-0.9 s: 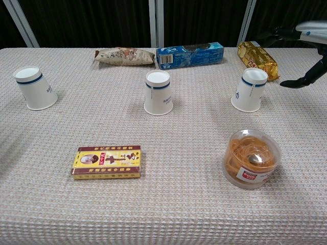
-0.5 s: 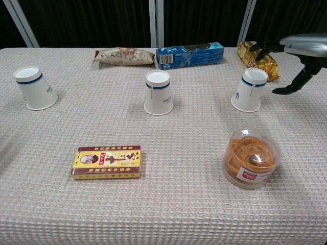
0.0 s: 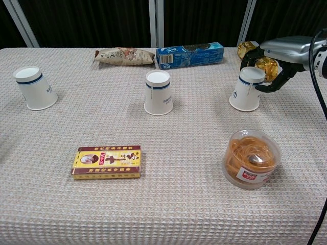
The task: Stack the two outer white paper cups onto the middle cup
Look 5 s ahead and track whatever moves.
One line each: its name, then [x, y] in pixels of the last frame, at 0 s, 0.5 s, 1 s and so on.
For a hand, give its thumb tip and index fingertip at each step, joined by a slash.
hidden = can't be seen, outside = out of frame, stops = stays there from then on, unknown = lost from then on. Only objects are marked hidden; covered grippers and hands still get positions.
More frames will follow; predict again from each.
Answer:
white paper cup with blue stripe: [248, 89] [204, 48] [164, 55] [157, 79] [159, 90] [159, 92] stops
white paper cup with blue stripe: [36, 89] [36, 89] [36, 89] [36, 89] [36, 89] [36, 89] [36, 89] [36, 89] [48, 69] [121, 41] [148, 56]
left robot hand: outside outside outside outside outside [37, 91]/[60, 53] [40, 84]/[60, 57] [28, 86]/[43, 68] [39, 65]/[52, 50] [111, 36]/[123, 12] [141, 50]/[154, 27]
right robot hand: [255, 88]/[241, 70] [215, 46]/[199, 21] [172, 53]/[155, 29] [163, 77]/[146, 56] [180, 78]/[156, 45] [262, 58]/[252, 28] outside outside outside outside outside

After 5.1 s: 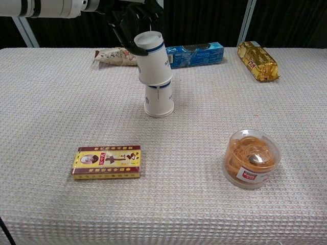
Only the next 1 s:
white paper cup with blue stripe: [154, 59] [155, 70] [158, 92]
left robot hand: [147, 53]/[160, 31] [152, 65]/[166, 45] [155, 91]/[169, 73]

